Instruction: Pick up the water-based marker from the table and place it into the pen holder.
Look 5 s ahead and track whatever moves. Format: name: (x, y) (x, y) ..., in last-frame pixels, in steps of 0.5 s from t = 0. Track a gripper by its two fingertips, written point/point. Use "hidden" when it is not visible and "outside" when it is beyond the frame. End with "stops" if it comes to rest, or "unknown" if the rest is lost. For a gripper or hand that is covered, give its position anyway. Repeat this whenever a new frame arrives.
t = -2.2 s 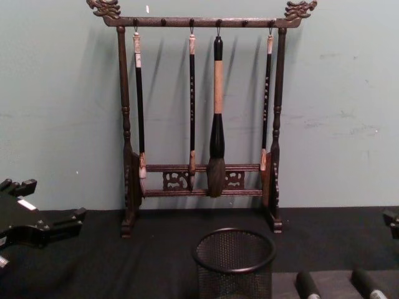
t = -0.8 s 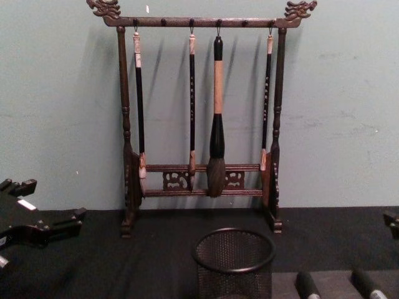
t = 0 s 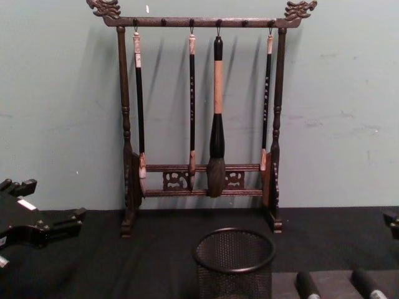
robot's right gripper: (390, 217)/outside (390, 217)/outside (390, 216)/outside (390, 233)/outside (369, 285)/outside outside outside outside outside/(394, 294) outside/(384, 298) outside/(384, 298)

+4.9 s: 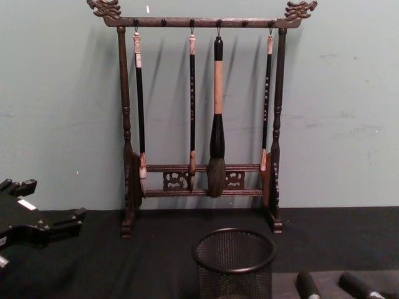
black-capped grey marker: (363, 289) (366, 265) (350, 232) (322, 191) (272, 166) (233, 168) (213, 179) (207, 183) (205, 185) (207, 201) (220, 261)
robot's right gripper: outside (371, 284)/(380, 281) (360, 235)/(369, 232) (326, 197)/(335, 194) (274, 173)/(282, 170) (232, 175)/(241, 171) (211, 187)/(219, 182) (200, 191)/(209, 186) (200, 190)/(209, 185) (197, 191)/(209, 185) (187, 195)/(217, 180)

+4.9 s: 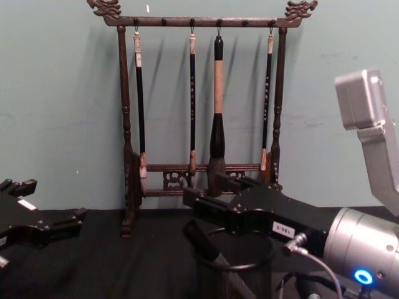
robot's right gripper: (188, 194)/(216, 181) (182, 199)/(223, 178) (207, 197)/(248, 178) (241, 193)/(284, 175) (271, 193)/(316, 179) (294, 211)/(341, 195) (296, 247)/(343, 229) (294, 283)/(340, 262) outside/(338, 278) outside/(336, 282) outside/(335, 286)

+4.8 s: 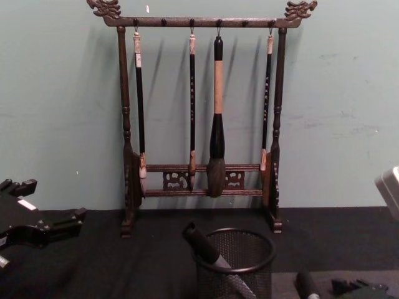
black-capped silver marker: (308, 287) (308, 287) (308, 287) (302, 289) (306, 272) (310, 245) (296, 207) (268, 187) (238, 184) (215, 187) (211, 198)
robot's right gripper: outside/(335, 285) outside/(334, 287) outside/(322, 291) (308, 298)/(318, 294) (309, 285)/(319, 281) (308, 246)/(318, 242) (291, 202)/(301, 197) (267, 184)/(277, 180) (230, 182)/(241, 177) (210, 186)/(220, 180) (197, 188)/(207, 183)

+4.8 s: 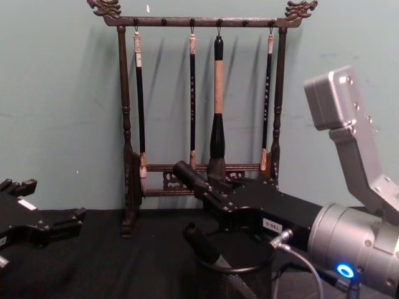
black-capped silver marker: (206, 189) (218, 212) (231, 234) (236, 243) stops
robot's right gripper: (200, 187)/(210, 182) (197, 189)/(208, 183) (184, 195)/(218, 176) (180, 198)/(224, 174) (193, 193)/(237, 169) (224, 194)/(268, 172) (266, 193)/(310, 175) (293, 205)/(338, 189) (300, 222)/(344, 207) (298, 235)/(342, 219) (298, 236)/(342, 220)

